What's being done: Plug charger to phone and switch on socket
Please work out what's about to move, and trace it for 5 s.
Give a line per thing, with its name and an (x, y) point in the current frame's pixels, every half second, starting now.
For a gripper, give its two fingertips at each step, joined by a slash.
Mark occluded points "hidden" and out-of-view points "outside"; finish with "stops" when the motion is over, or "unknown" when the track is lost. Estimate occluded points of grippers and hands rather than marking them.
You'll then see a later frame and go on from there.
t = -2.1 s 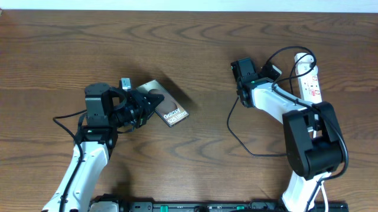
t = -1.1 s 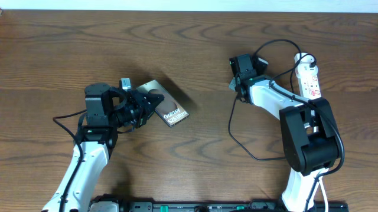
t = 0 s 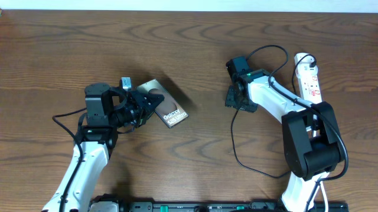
Galaxy phone: (162, 103) (162, 103) (166, 92) (178, 93) (183, 94) (185, 94) (184, 92) (182, 90) (182, 88) stops
black charger cable: (273, 128) (273, 128) (275, 131) (270, 135) (268, 135) (268, 135) (267, 135) (267, 134) stops
robot's left gripper: (162, 98)/(162, 97) (162, 98)/(162, 97) (166, 85)/(166, 85) (179, 86)/(179, 86) (184, 89)/(184, 89) (186, 88)/(186, 87) (185, 86)/(185, 85) (183, 82)/(183, 82) (184, 84)/(184, 83) (184, 83)/(184, 83) (182, 80)/(182, 80)
robot's right gripper: (232, 103)/(246, 106) (238, 103)/(238, 103) (230, 112)/(230, 112) (216, 128)/(216, 128) (205, 130)/(205, 130) (204, 131)/(204, 131) (202, 127)/(202, 127) (201, 123)/(201, 123) (202, 125)/(202, 125) (200, 124)/(200, 124) (197, 119)/(197, 119)

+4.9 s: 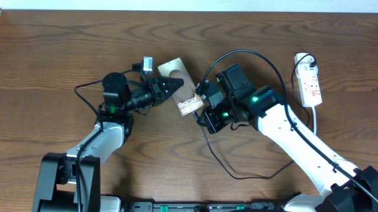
Galaxy phone: (181, 87) (181, 86) (184, 87) (180, 83) (178, 79) (185, 91) (190, 97) (195, 104) (195, 107) (194, 109) (193, 110)
black charger cable: (265, 131) (264, 131) (265, 132) (264, 130) (263, 128) (263, 134) (262, 136) (261, 139) stops
robot's left gripper: (183, 82)/(183, 81) (183, 80)/(183, 80) (184, 80)/(185, 80) (182, 78)/(182, 78) (181, 74)/(181, 73) (189, 86)/(189, 86) (193, 95)/(193, 95) (199, 101)/(199, 100) (198, 102)/(198, 102) (197, 107)/(198, 107) (194, 108)/(197, 107)
robot's right gripper: (199, 121)/(199, 121) (193, 116)/(197, 113) (198, 129)/(204, 126) (197, 118)/(197, 118) (193, 113)/(193, 113) (191, 124)/(198, 120) (207, 120)/(224, 112) (216, 121)/(237, 111) (216, 120)/(239, 111) (215, 121)/(239, 111) (217, 120)/(242, 109)

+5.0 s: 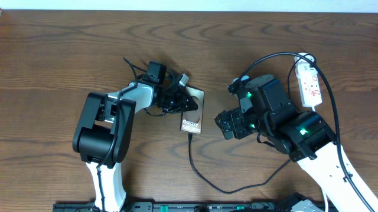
robot's left gripper: (194, 108)/(197, 107) (191, 106)/(196, 106) (187, 105)/(194, 104) (183, 103)/(190, 103) (175, 103)/(183, 102) (134, 92)/(151, 93) (100, 119)/(124, 114) (76, 141)/(110, 129) (74, 151)/(108, 139) stops
robot's right gripper: (217, 120)/(242, 109) (217, 120)/(243, 109) (216, 120)/(243, 109) (216, 120)/(243, 109) (217, 120)/(241, 110) (258, 107)/(258, 107) (314, 95)/(314, 95) (322, 73)/(322, 73) (321, 75)/(321, 75) (316, 77)/(316, 77) (316, 76)/(316, 76)

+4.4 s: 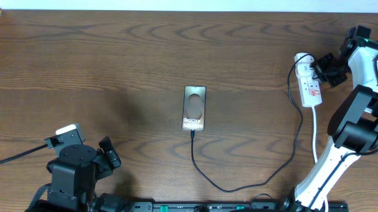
robot's right gripper: (316, 77)/(316, 77) (316, 76)/(316, 76) (313, 78)/(313, 78) (313, 78)/(313, 78) (311, 79)/(311, 79) (301, 82)/(301, 82) (330, 87)/(330, 87) (326, 75)/(326, 75) (316, 77)/(316, 77) (316, 76)/(316, 76) (312, 79)/(312, 79)

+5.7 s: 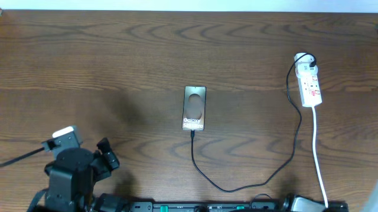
robot's left gripper: (71, 153)/(106, 140) (41, 192)/(72, 170) (43, 207)/(73, 184) stops
robot's right gripper: outside outside outside outside outside outside outside outside outside outside (355, 135)/(372, 154)

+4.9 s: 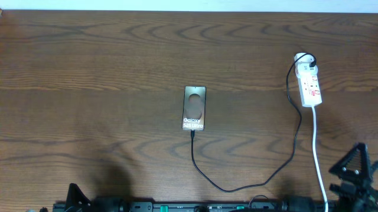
robot's left gripper: (44, 207)/(73, 184) (44, 207)/(73, 184) (44, 207)/(73, 184) (44, 207)/(73, 184) (44, 207)/(73, 184) (44, 207)/(73, 184) (44, 207)/(73, 184) (44, 201)/(73, 177) (72, 148)/(104, 136) (97, 124)/(126, 121) (96, 119)/(127, 119)
robot's right gripper: (362, 143)/outside (313, 112)/(341, 118) (295, 111)/(324, 114) (281, 118)/(312, 121) (278, 120)/(312, 120) stops

